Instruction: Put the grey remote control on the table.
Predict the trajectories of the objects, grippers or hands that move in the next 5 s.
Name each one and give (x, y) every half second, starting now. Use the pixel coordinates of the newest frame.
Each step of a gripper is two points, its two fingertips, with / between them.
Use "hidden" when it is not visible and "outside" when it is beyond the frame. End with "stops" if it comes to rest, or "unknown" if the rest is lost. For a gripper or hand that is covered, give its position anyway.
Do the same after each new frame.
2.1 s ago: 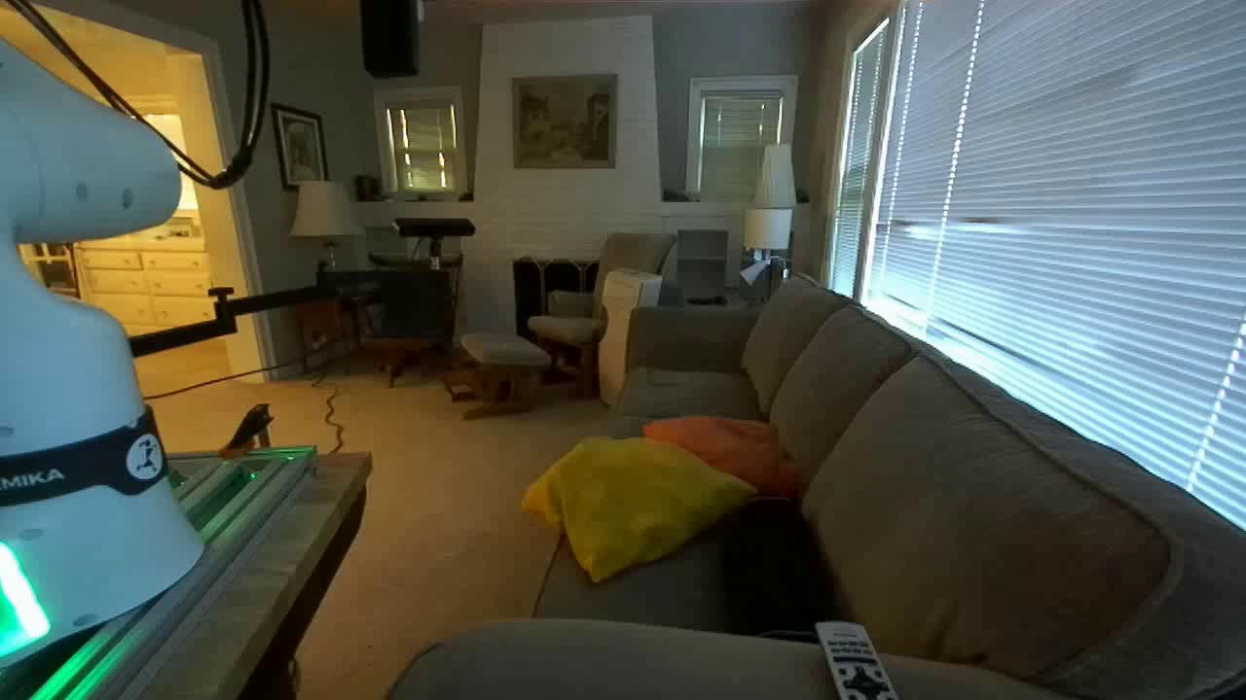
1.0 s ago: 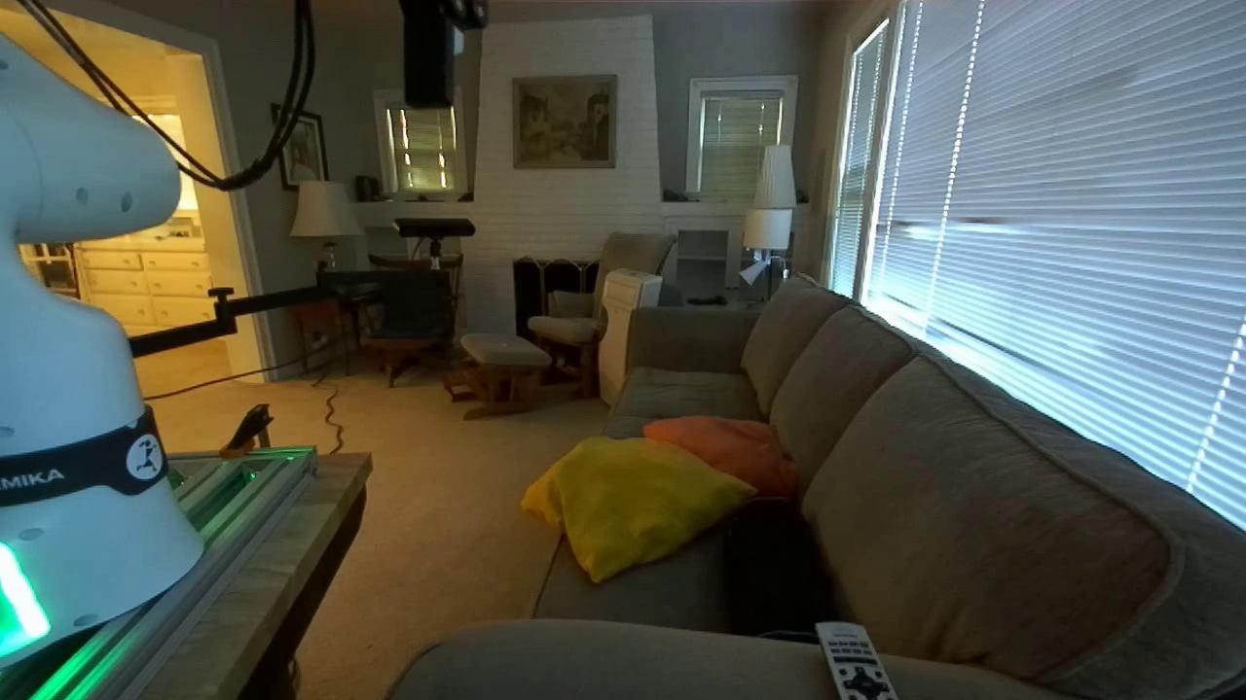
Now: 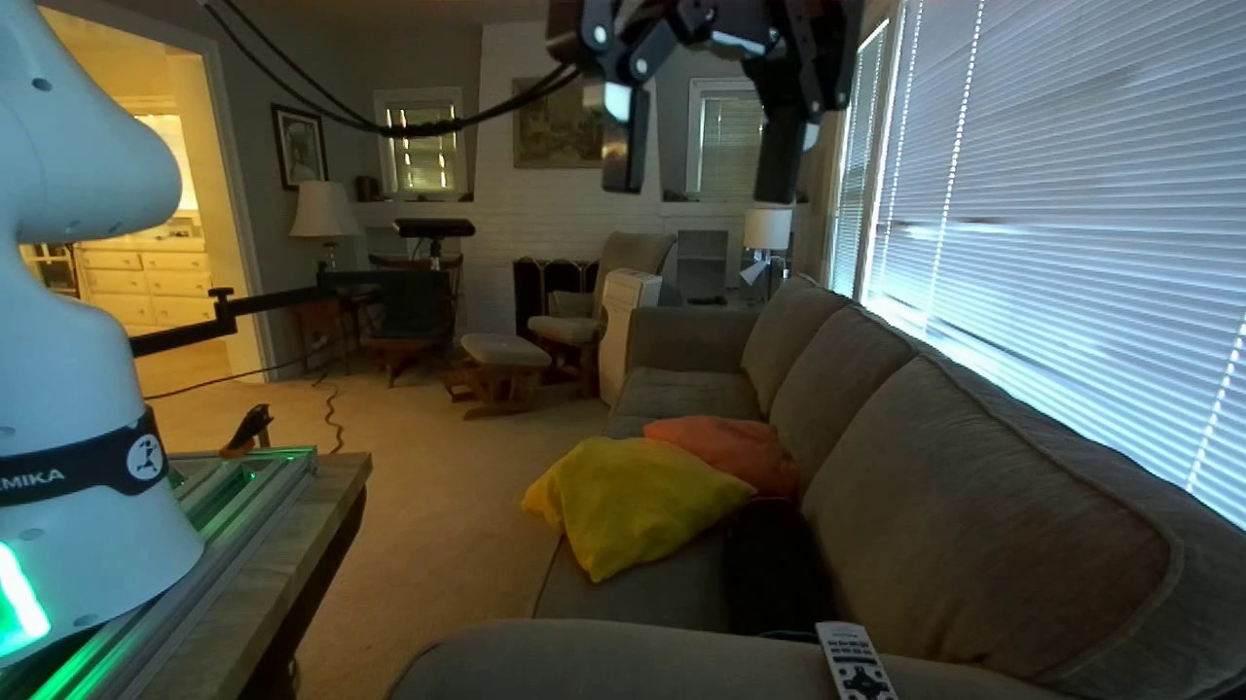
grey remote control: (866, 688) (866, 688) (866, 688) (866, 688) (866, 688) (866, 688) (866, 688) (866, 688) (868, 689) (872, 689) (906, 664)
gripper: (628, 192)/(773, 204) (799, 332)/(955, 310) (876, 457)/(1035, 442) (875, 468)/(1036, 456) (842, 548)/(983, 550) (871, 589)/(989, 589) (843, 632)/(946, 635) (842, 691)/(944, 698) outside outside outside

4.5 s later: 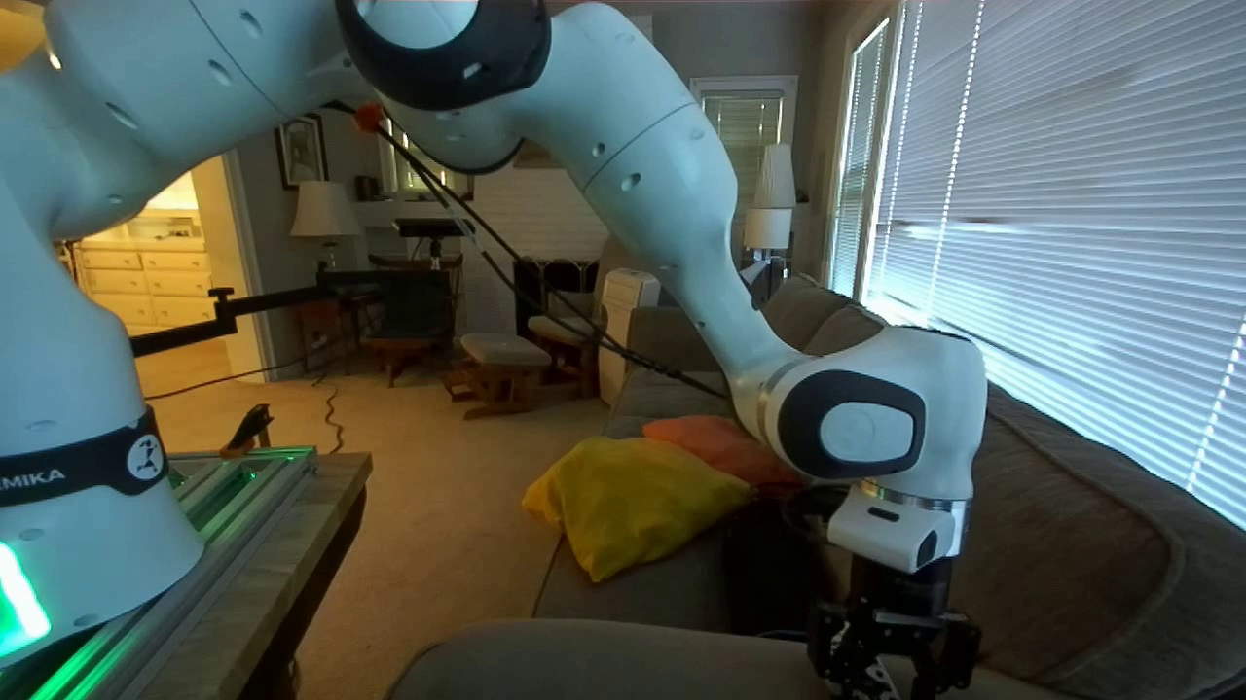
grey remote control: (870, 690) (904, 666) (938, 641) (926, 653) (916, 673) (915, 697) hidden hidden hidden hidden hidden
gripper: outside outside (911, 671)/(968, 663) (912, 686)/(953, 658) outside/(932, 680) outside outside outside outside outside outside

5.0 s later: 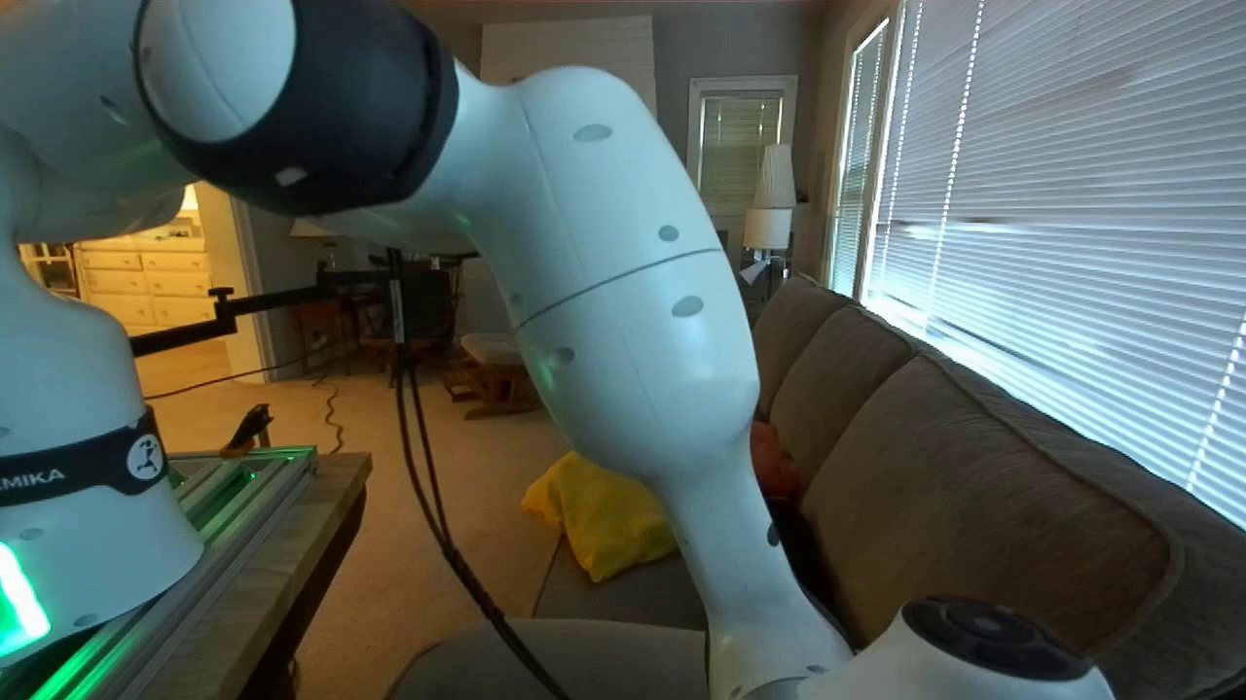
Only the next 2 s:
gripper: outside outside outside/(913, 657) (861, 524)/(821, 474) (677, 473)/(689, 439)

